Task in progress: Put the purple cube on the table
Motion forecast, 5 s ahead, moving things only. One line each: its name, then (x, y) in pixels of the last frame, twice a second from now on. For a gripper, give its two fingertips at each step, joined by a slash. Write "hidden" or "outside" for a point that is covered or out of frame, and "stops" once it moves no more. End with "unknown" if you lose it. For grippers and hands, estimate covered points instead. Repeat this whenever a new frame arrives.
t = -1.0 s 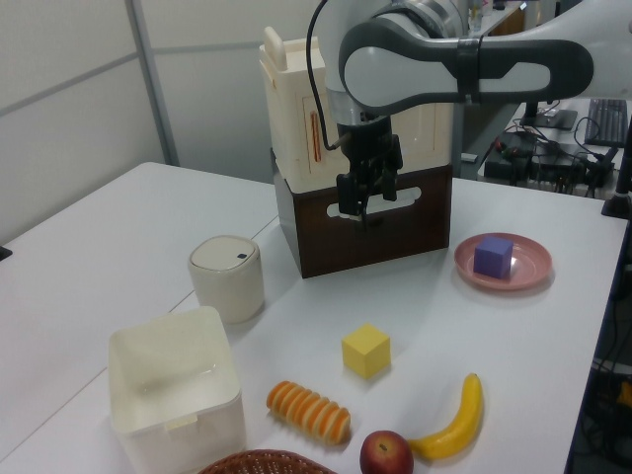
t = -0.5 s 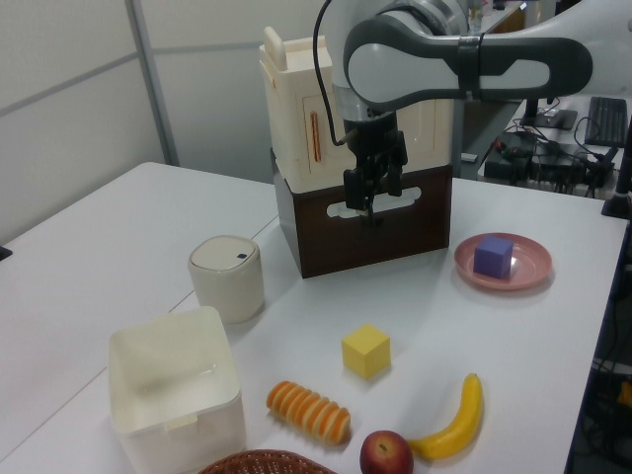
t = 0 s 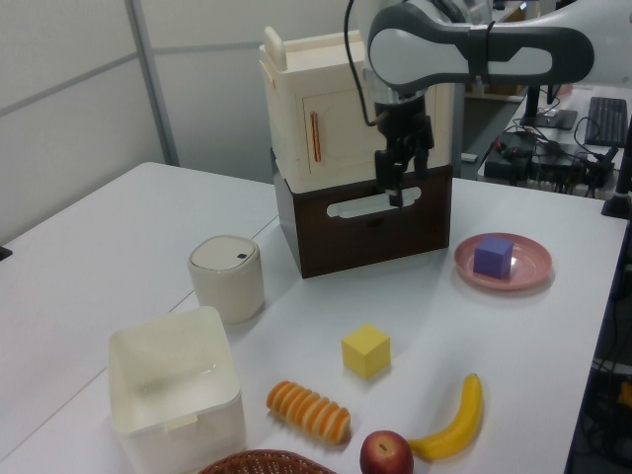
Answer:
purple cube: (493, 257) (493, 257) (493, 257) (493, 257) (493, 257) (492, 256) (480, 250) (437, 248) (400, 279) (411, 302) (413, 302)
gripper: (422, 179)/(398, 205) (467, 171)/(446, 194) (491, 194)/(470, 216) (496, 228)/(477, 250) (510, 233)/(492, 255) (505, 248)/(490, 267) (497, 242)/(487, 256) (447, 239)/(436, 254) (400, 269)/(381, 291) (375, 273)/(350, 300) (356, 239)/(329, 269)

